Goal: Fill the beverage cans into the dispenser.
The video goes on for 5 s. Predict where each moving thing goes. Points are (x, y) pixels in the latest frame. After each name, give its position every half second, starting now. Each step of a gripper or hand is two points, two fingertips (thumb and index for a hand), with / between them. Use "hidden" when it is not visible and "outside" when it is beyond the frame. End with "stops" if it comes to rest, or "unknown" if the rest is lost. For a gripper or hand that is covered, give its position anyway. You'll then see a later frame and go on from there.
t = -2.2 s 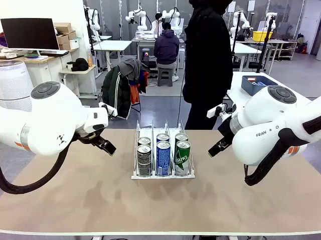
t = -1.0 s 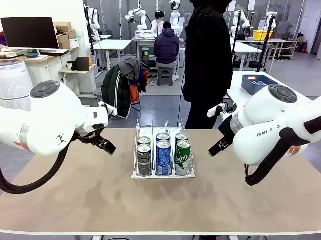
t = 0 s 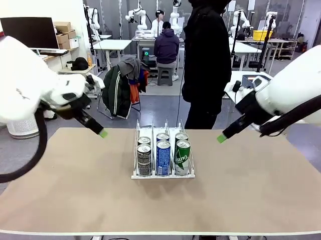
robot's left gripper: (104, 136)/(92, 125) (80, 116)/(69, 103) (68, 107)/(55, 95) stops
robot's right gripper: (232, 131)/(220, 139) (252, 101)/(241, 109) (266, 87)/(256, 95) (265, 88)/(255, 95) (269, 86)/(261, 92) (296, 61)/(292, 66) (302, 48)/(299, 52) (302, 42)/(300, 46) (302, 38)/(298, 42) (299, 30)/(293, 35) (298, 29)/(291, 33)

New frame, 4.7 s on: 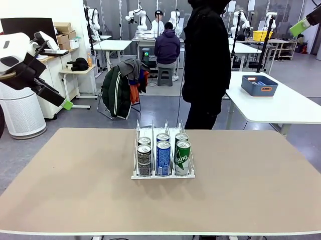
robot's left gripper: (69, 108)/(57, 96) (69, 108)/(57, 96) (69, 108)/(56, 95) (55, 75)/(44, 68) (52, 32)/(39, 25) (51, 33)/(38, 23) (52, 32)/(38, 22) (53, 33)/(39, 24) (55, 30)/(41, 22) (52, 27)/(39, 19) (51, 28)/(39, 19)

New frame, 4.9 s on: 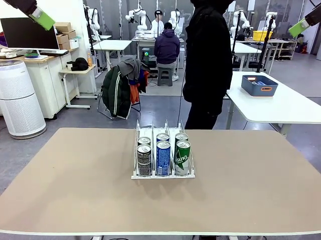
blue plastic basket: (259, 86) (259, 86) (259, 86) (259, 86) (259, 86) (259, 86) (259, 86) (259, 84) (252, 65) (244, 58) (232, 62)
hand on the left: outside outside outside outside outside outside (267, 83)/(264, 89) (270, 83)/(267, 89) (261, 64)/(260, 68) (250, 57)/(249, 61) (225, 59)/(222, 65)

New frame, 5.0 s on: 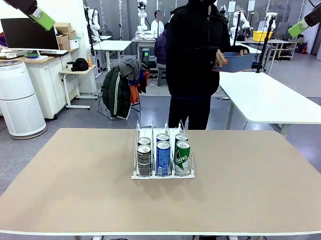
blue plastic basket: (232, 62) (197, 71) (164, 74) (152, 79) (152, 81) (158, 83) (164, 85) (160, 84) (154, 84) (148, 86) (150, 86)
green beverage can: hidden hidden hidden hidden (151, 79) (156, 80) (161, 81) (180, 58) (200, 51) (219, 66) (219, 68)
hand on the left: (225, 59)/(222, 65) (175, 65)/(174, 73) (140, 64)/(136, 71) (127, 70)/(123, 76) (126, 72)/(123, 77) (132, 74)/(128, 79) (138, 76)/(134, 80) (135, 76)/(131, 79) (130, 76)/(125, 79) (123, 78)/(119, 80) (125, 77)/(120, 81)
hand on the right: (241, 55)/(246, 55) (215, 63)/(221, 65) (188, 67)/(191, 73) (177, 72)/(181, 78) (179, 74)/(183, 80) (170, 76)/(175, 81) (159, 79)/(164, 82) (183, 54)/(181, 57) (202, 47)/(203, 51) (213, 60)/(225, 69) (213, 61)/(225, 71)

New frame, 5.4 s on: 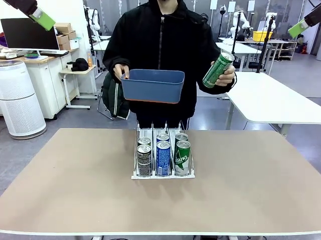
blue plastic basket: (153, 86) (156, 88) (157, 88) (159, 89) (160, 89) (160, 88) (159, 88) (158, 88) (157, 88) stops
green beverage can: (218, 69) (223, 68) (225, 70) (226, 72) (226, 73) (225, 73) (224, 72) (223, 70) stops
hand on the right: (212, 63)/(224, 73) (217, 62)/(230, 71) (219, 64)/(231, 74) (220, 66)/(232, 76) (220, 66)/(232, 76) (219, 66)/(232, 76) (218, 65)/(231, 75) (218, 64)/(230, 74) (217, 64)/(230, 74) stops
robot's right gripper: (297, 29)/(291, 33) (297, 29)/(291, 33) (297, 29)/(291, 33) (290, 31)/(284, 36) (261, 35)/(254, 40) (246, 48)/(239, 53) (243, 52)/(236, 57) (241, 56)/(234, 60) (236, 58)/(229, 62) (232, 61)/(225, 64) (229, 64)/(224, 66)

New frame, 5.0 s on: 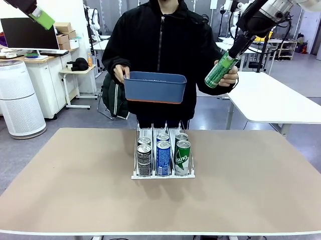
blue plastic basket: (155, 88) (155, 87) (155, 86) (155, 86) (155, 86) (154, 86) (152, 86) (154, 87) (158, 84) (160, 84) (161, 83)
hand on the right: (216, 62)/(228, 73) (215, 61)/(228, 71) (214, 60)/(227, 70) (214, 61)/(228, 71) (215, 61)/(228, 71) (213, 56)/(235, 72) (210, 49)/(246, 76) (218, 50)/(252, 76) (223, 63)/(243, 79) (205, 69)/(212, 86) (191, 71)/(191, 91)

